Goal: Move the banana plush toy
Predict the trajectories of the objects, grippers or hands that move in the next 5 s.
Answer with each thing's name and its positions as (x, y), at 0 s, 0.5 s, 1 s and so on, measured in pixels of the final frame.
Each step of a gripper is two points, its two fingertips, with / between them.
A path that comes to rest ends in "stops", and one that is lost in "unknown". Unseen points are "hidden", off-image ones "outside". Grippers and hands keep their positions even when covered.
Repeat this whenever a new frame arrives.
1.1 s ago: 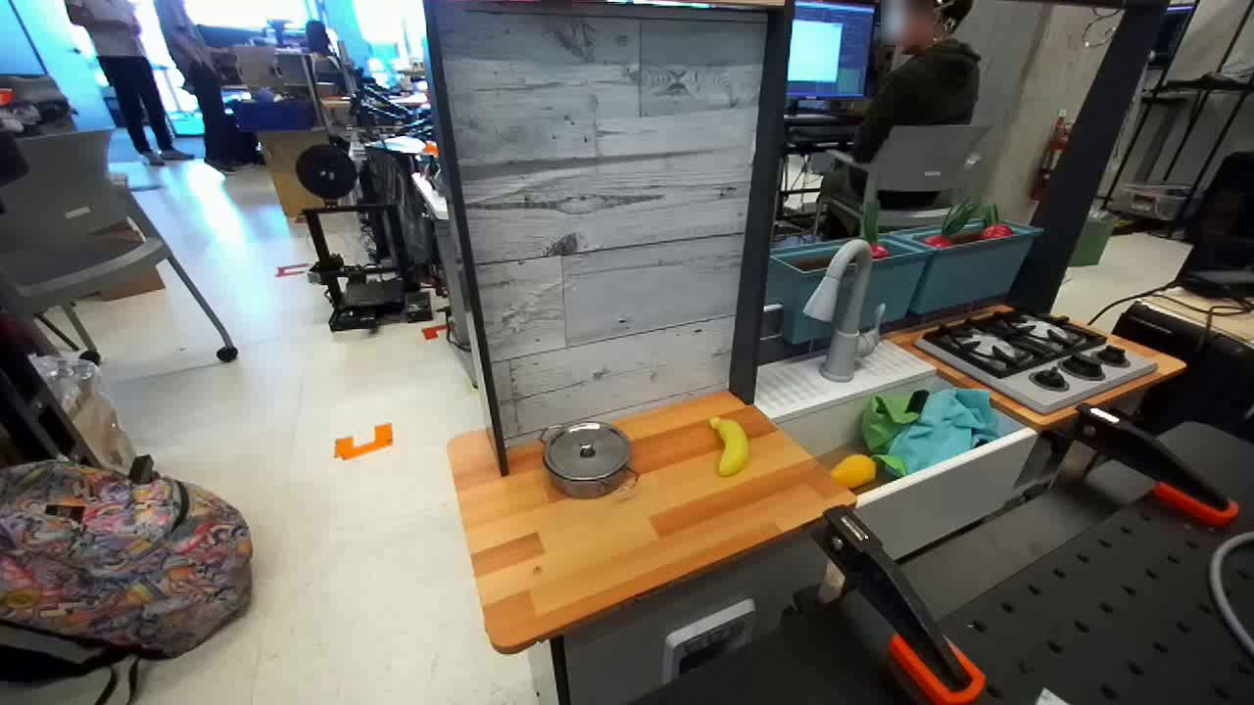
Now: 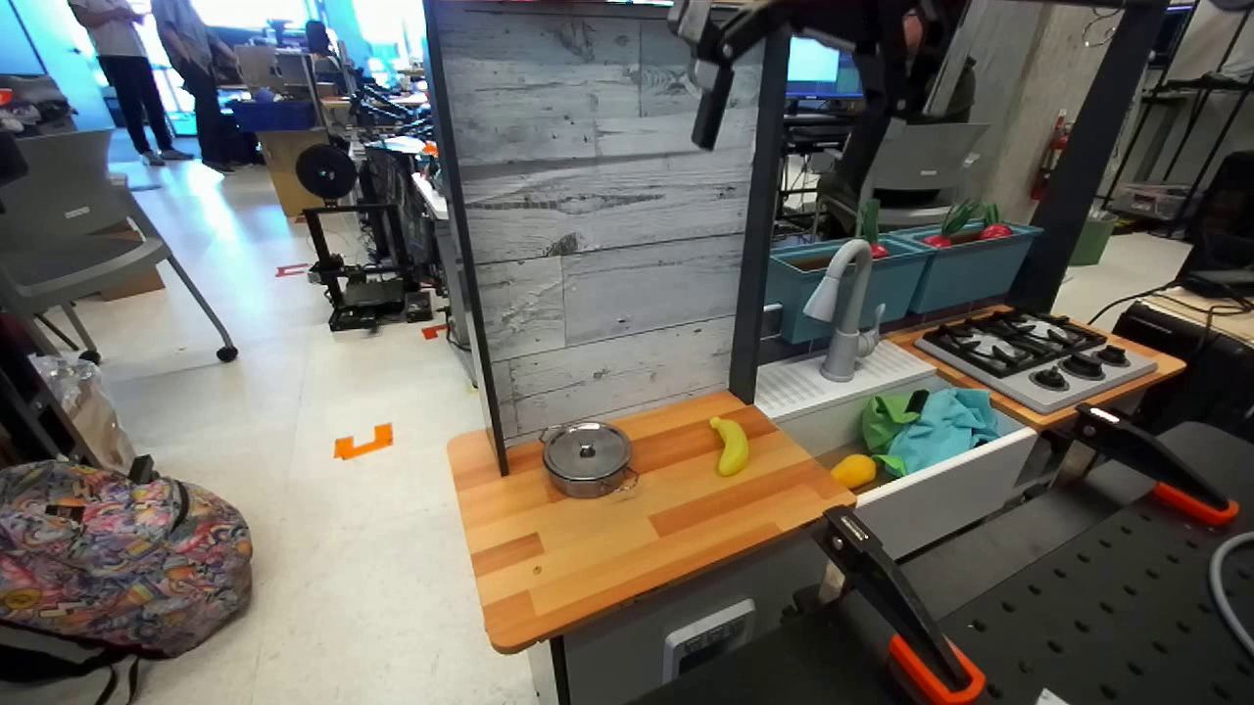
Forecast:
yellow banana plush toy: (731, 445) (731, 445) (731, 445) (731, 445) (731, 445) (727, 445) (715, 447) (703, 449) (692, 464) (683, 497) (663, 516)
gripper: (845, 175)/(710, 144) (830, 282)/(727, 266) (795, 370)/(709, 359) (774, 412)/(697, 400) (758, 430)/(685, 420) (760, 437)/(688, 426) (738, 447)/(704, 442) (721, 446)/(706, 444) (702, 464)/(691, 463) (703, 503)/(690, 505) (676, 500)/(663, 504)

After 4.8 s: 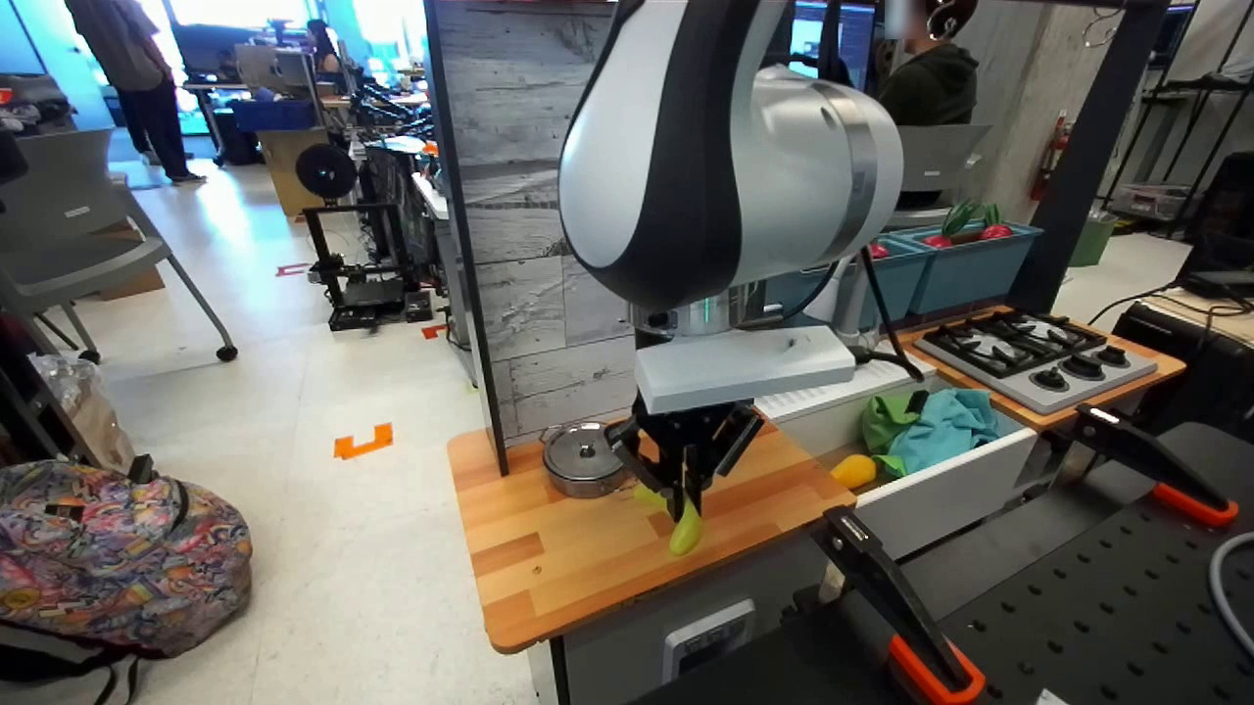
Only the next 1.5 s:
yellow banana plush toy: (678, 517) (641, 514) (604, 511) (595, 527)
gripper: (692, 510)/(679, 513) (648, 489)/(636, 493) (617, 503)/(605, 507) (603, 519)/(588, 524)

